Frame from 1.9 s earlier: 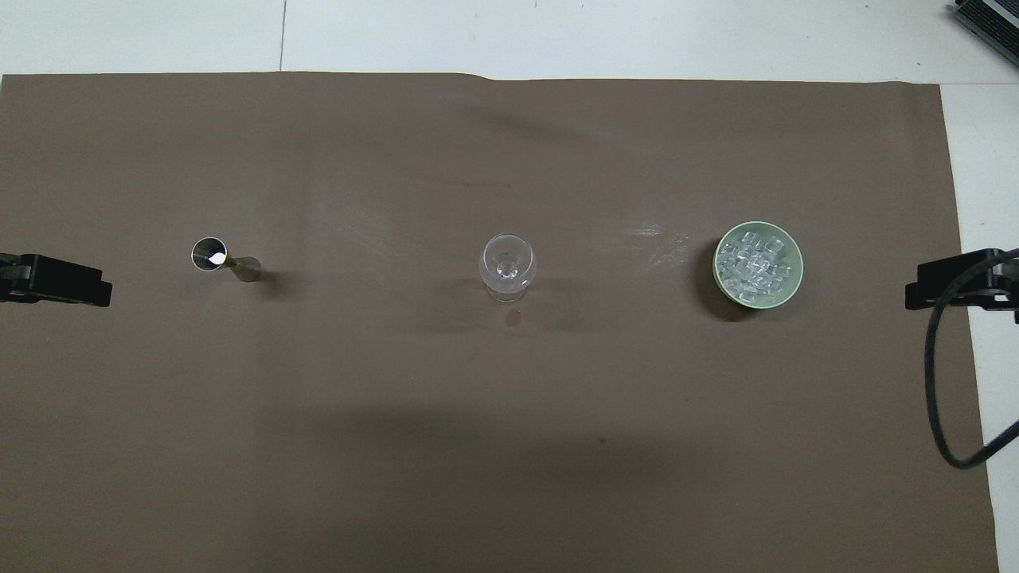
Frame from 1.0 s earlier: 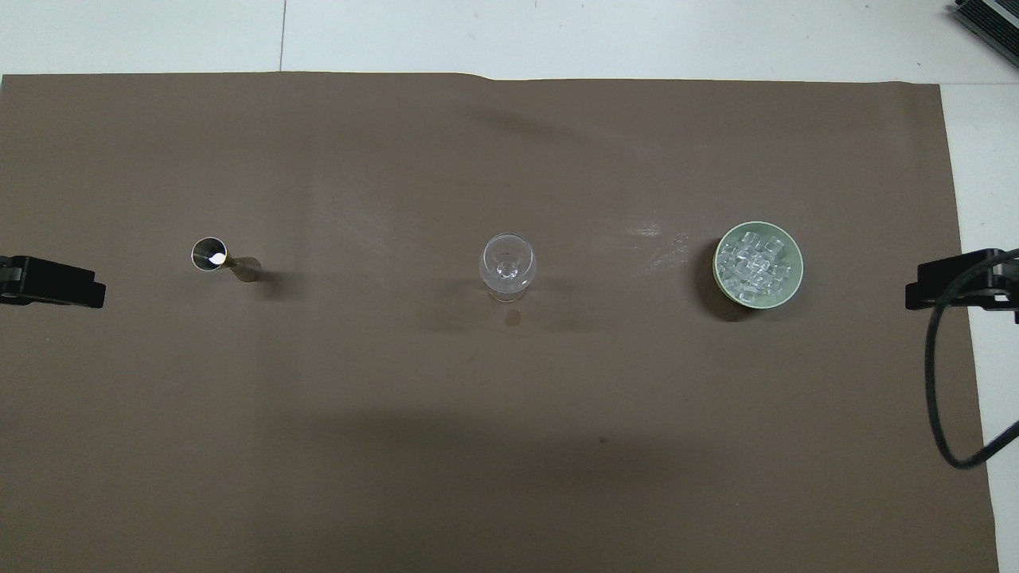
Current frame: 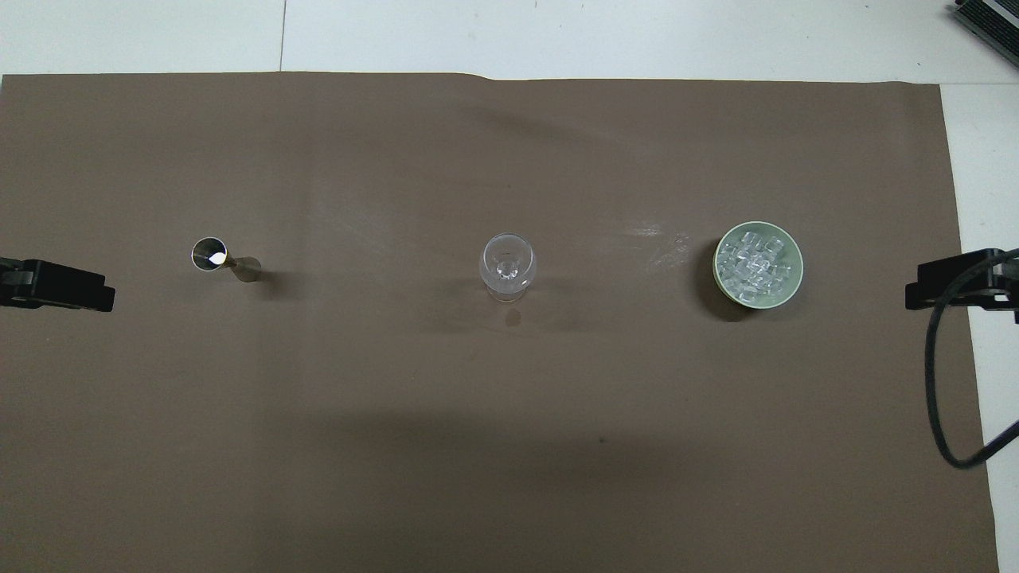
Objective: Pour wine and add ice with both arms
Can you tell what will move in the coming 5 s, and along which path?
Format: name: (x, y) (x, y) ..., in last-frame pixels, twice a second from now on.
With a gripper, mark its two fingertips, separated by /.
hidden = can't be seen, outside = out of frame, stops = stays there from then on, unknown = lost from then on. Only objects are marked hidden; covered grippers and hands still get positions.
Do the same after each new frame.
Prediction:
robot's left gripper: (104, 296)/(13, 291) (113, 307)/(19, 299) (91, 309)/outside (90, 318)/outside (84, 308)/outside (107, 290)/(24, 305) (125, 278)/(49, 306) (119, 262)/(58, 311) (112, 244)/(69, 307) (138, 234)/(109, 301) (129, 223)/(112, 290)

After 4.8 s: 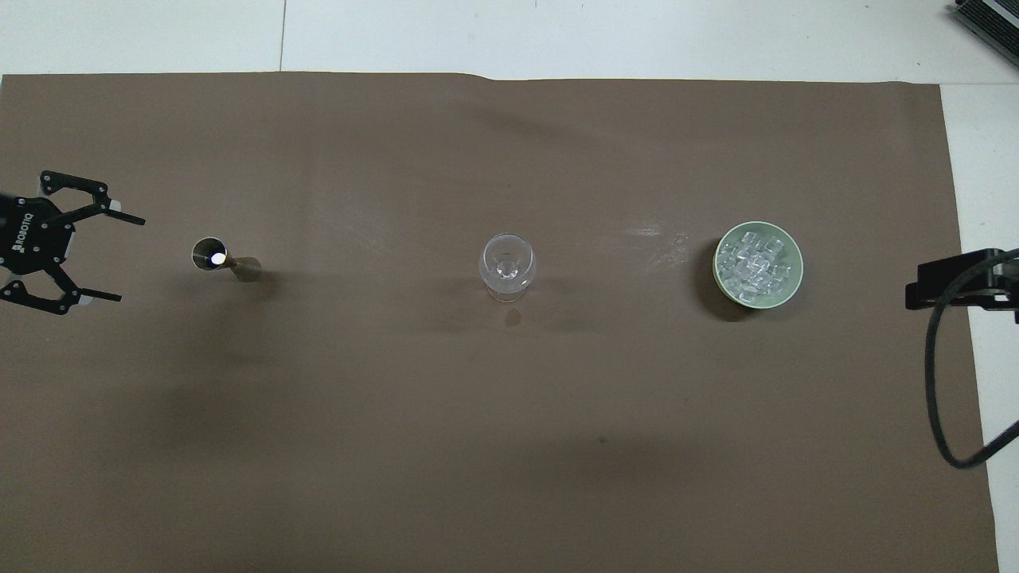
robot's left gripper: (139, 225)/(117, 292) (134, 220)/(123, 284) (152, 222)/(145, 280) (167, 222)/(162, 277) (189, 234)/(185, 289) (197, 232)/(195, 287) (206, 228)/(204, 283) (218, 226)/(216, 281) (223, 226)/(220, 282) (225, 229)/(223, 281) (231, 239)/(230, 275)

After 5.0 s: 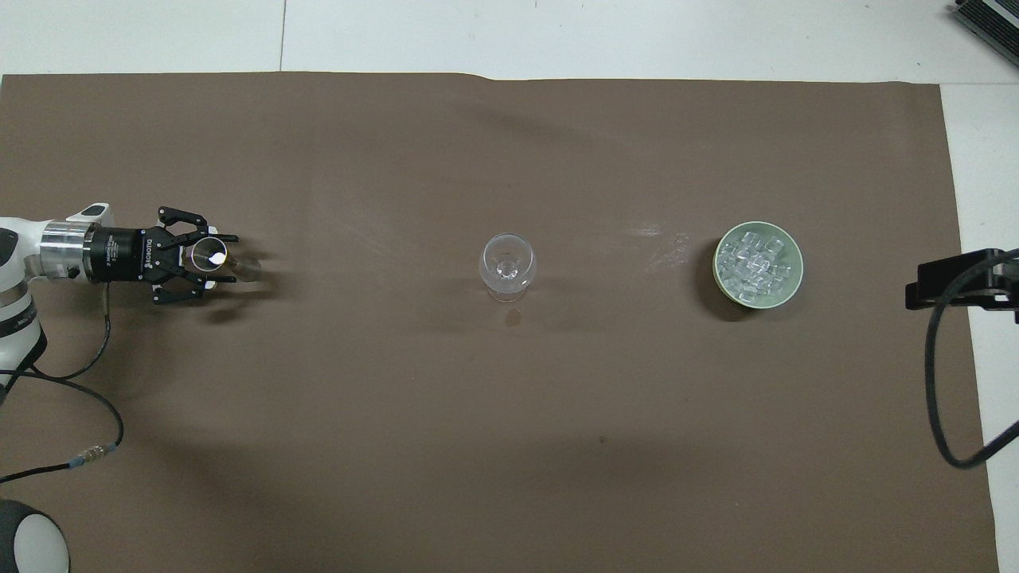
metal jigger: (224, 259) (224, 259) (225, 259) (225, 258) (220, 261) (211, 260) (199, 247) (189, 229) (192, 217) (213, 202) (255, 196)
robot's left gripper: (232, 239)/(230, 275) (231, 243)/(229, 272) (231, 247)/(230, 267) (232, 250)/(231, 264) (225, 253)/(224, 267) (220, 255)/(219, 269) (206, 239)/(206, 255) (197, 223)/(196, 239) (203, 212)/(201, 229) (219, 198)/(217, 217) (265, 193)/(263, 211)

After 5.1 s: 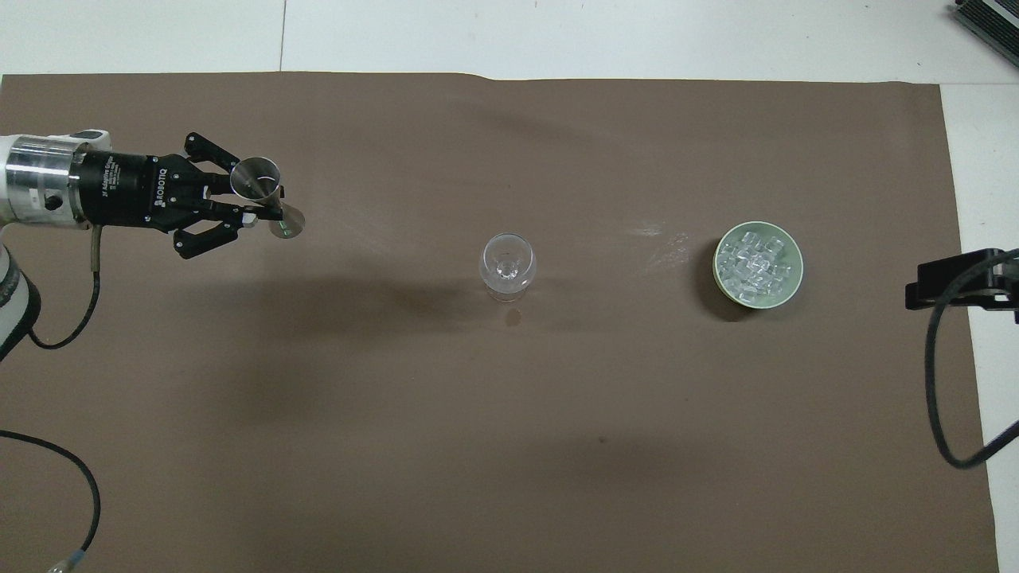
metal jigger: (267, 197) (319, 193) (365, 201) (404, 215) (431, 228) (447, 233) (459, 236) (457, 242) (453, 242) (460, 241) (468, 246)
robot's left gripper: (277, 195)/(275, 212) (326, 189)/(326, 207) (367, 198)/(367, 216) (403, 210)/(405, 227) (422, 223)/(425, 240) (442, 228)/(445, 245) (450, 229)/(454, 246) (441, 240)/(445, 257) (434, 235)/(438, 251) (445, 242)/(450, 258) (442, 246)/(446, 262)

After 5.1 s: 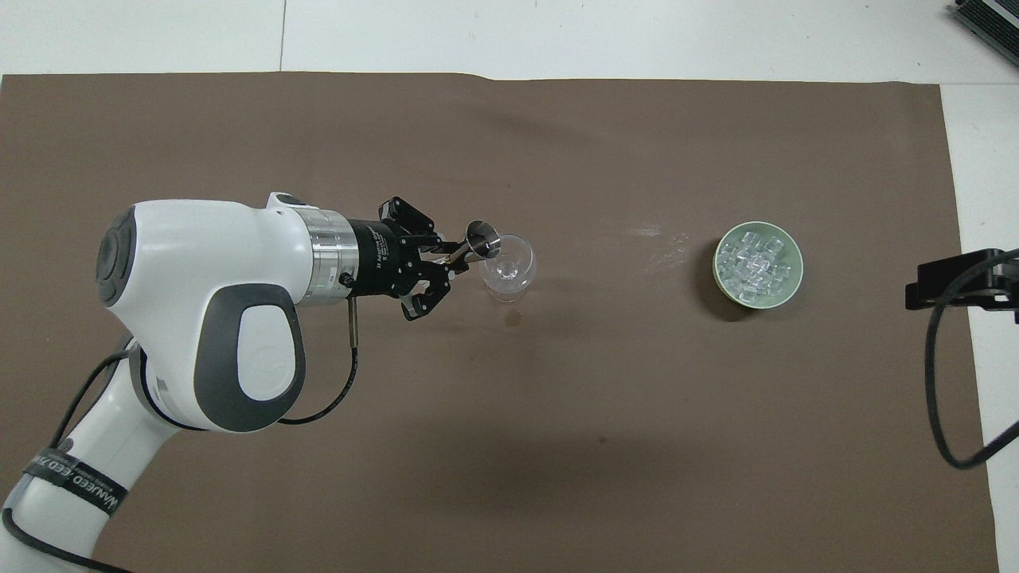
metal jigger: (470, 248) (479, 250) (483, 242) (485, 245) (486, 250) (486, 259) stops

